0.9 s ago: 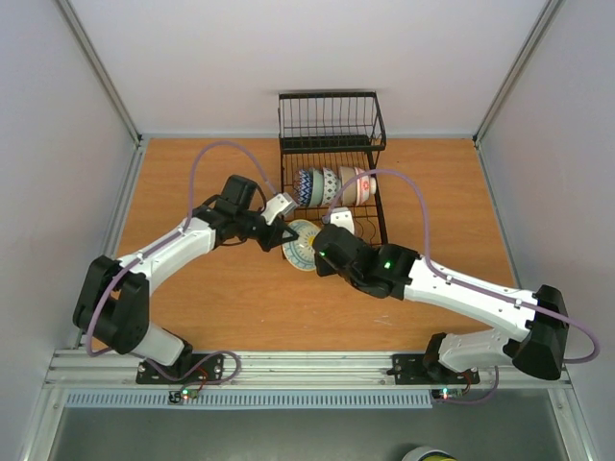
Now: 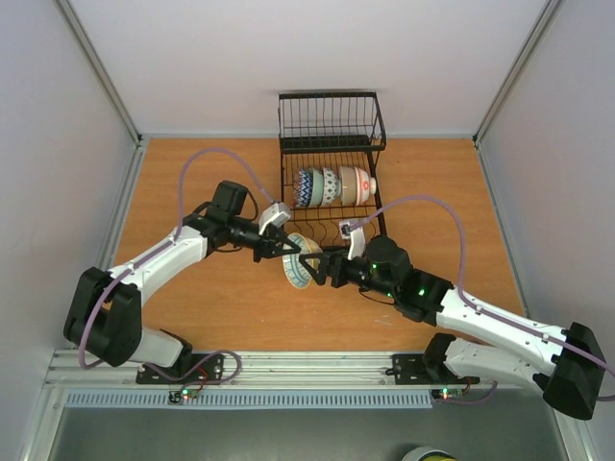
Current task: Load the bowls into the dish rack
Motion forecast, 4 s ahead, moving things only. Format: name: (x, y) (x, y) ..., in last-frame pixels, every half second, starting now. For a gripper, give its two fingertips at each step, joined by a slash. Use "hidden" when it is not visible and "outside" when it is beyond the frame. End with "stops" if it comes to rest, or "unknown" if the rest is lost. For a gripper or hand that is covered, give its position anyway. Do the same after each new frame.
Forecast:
yellow and blue patterned bowl: (302, 260) (296, 255) (310, 235) (332, 222) (347, 226) (350, 229) stops
left gripper: (300, 248)/(298, 252) (295, 243)/(293, 247) (290, 230)/(286, 234) (286, 218)/(280, 223) (283, 214)/(278, 220) stops
right gripper: (300, 256)/(318, 282) (296, 254)/(318, 279) (304, 241)/(320, 255) (321, 231)/(332, 238) (333, 233)/(346, 240) (329, 236)/(340, 239) (323, 240)/(341, 244) (325, 241)/(338, 233) (357, 258)/(359, 235)

